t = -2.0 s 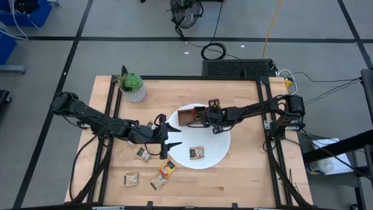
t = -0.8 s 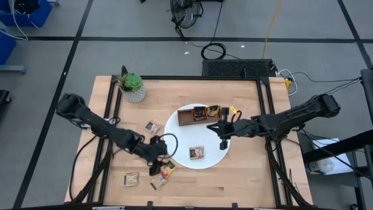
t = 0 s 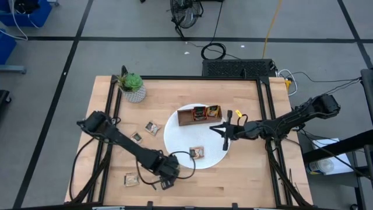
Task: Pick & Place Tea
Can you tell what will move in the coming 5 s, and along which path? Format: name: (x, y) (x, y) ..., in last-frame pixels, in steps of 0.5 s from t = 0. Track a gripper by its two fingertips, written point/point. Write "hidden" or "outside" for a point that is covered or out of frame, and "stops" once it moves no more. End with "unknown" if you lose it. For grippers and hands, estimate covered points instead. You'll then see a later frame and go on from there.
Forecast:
robot's left gripper: (166, 169)/(168, 175) (164, 168)/(167, 175) (161, 164)/(164, 172) (159, 163)/(163, 170) (155, 167)/(160, 173) (157, 166)/(157, 167) (162, 153)/(163, 154) (160, 152)/(162, 156) (160, 167)/(164, 175) (156, 169)/(160, 175) (154, 168)/(160, 176)

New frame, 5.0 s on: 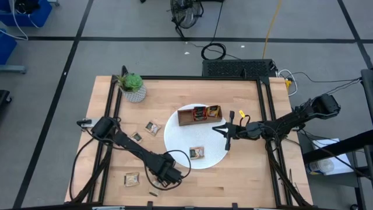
yellow tea packet: hidden hidden hidden hidden (198, 121) (198, 121) (200, 120) (207, 116) (211, 112) stops
robot's left gripper: (154, 168)/(160, 176) (155, 170)/(157, 173) (173, 141)/(173, 142) (194, 121)/(194, 122) (197, 118)/(198, 119) (198, 119)/(198, 119) (197, 120)/(197, 121) (194, 126)/(195, 130) (188, 123)/(190, 128) stops
robot's right gripper: (211, 128)/(211, 128) (211, 128)/(211, 128) (211, 127)/(211, 127) (207, 128)/(208, 122) (204, 127)/(204, 121) (198, 126)/(198, 120) (198, 122)/(198, 122) (212, 116)/(212, 116) (213, 112)/(213, 112) (212, 115)/(212, 115) (211, 111)/(212, 107)

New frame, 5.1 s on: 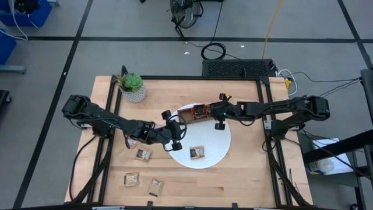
pinkish tea packet: (197, 152) (197, 152) (197, 152) (197, 151) (196, 148) (195, 140) (195, 131) (193, 126) (190, 126) (188, 126) (186, 121)
robot's left gripper: (186, 123)/(188, 128) (185, 125)/(186, 129) (185, 125)/(186, 129) (185, 125)/(186, 129) (185, 125)/(186, 129) (187, 129)/(188, 133) (189, 127)/(191, 131) (189, 122)/(191, 126) (189, 123)/(191, 127) (189, 124)/(189, 124) (180, 109)/(180, 109)
robot's right gripper: (211, 112)/(211, 107) (206, 147)/(204, 142) (203, 160)/(200, 153) (202, 157)/(200, 152) (201, 154)/(201, 154) (197, 134)/(197, 134) (196, 131)/(196, 131) (193, 135)/(193, 135) (193, 131)/(193, 131) (193, 132)/(193, 132) (198, 135)/(199, 133)

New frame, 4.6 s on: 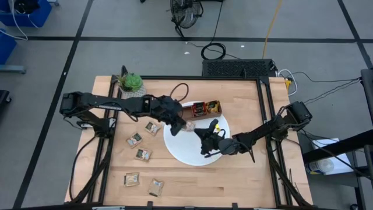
pinkish tea packet: (187, 126) (186, 119) (185, 113) hidden hidden hidden (183, 109) stops
robot's left gripper: (186, 123)/(187, 123) (179, 106)/(179, 106) (185, 106)/(185, 106) (184, 109)/(184, 109) (184, 105)/(184, 106) (183, 102)/(183, 108) (192, 96)/(193, 102) (184, 107)/(184, 113) (183, 109)/(183, 115) (178, 105)/(179, 110) (173, 106)/(174, 112)
robot's right gripper: (194, 131)/(194, 130) (202, 132)/(202, 131) (219, 122)/(220, 120) (222, 122)/(223, 121) (222, 122)/(222, 121) (222, 123)/(222, 121) (224, 107)/(225, 106) (214, 90)/(214, 90) (208, 103)/(208, 103) (212, 88)/(212, 88) (210, 114)/(210, 114)

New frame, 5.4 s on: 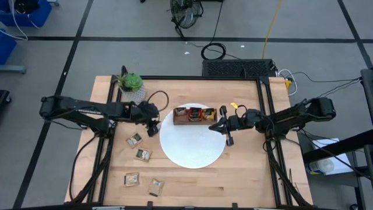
pinkish tea packet: hidden hidden hidden hidden hidden hidden (166, 109) (177, 110) (182, 110) stops
robot's left gripper: (160, 117)/(161, 122) (156, 128)/(159, 133) (154, 127)/(157, 132) (153, 129)/(157, 134) (151, 128)/(156, 135) (151, 133)/(152, 133) (157, 113)/(157, 114) (176, 110)/(176, 111) (181, 113)/(181, 114) (180, 109)/(181, 115) (178, 108)/(180, 115)
robot's right gripper: (208, 127)/(208, 127) (207, 119)/(207, 119) stops

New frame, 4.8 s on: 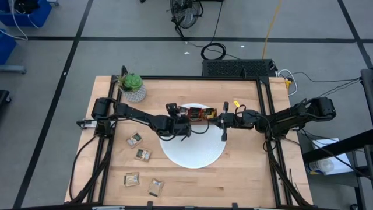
robot's left gripper: (179, 109)/(181, 117) (178, 107)/(180, 114) (180, 113)/(181, 120) (179, 107)/(180, 114) (183, 107)/(183, 108) (184, 123)/(184, 124) (184, 120)/(184, 120) (183, 121)/(183, 121) (181, 122)/(181, 122) (180, 119)/(180, 119) (179, 115)/(179, 116)

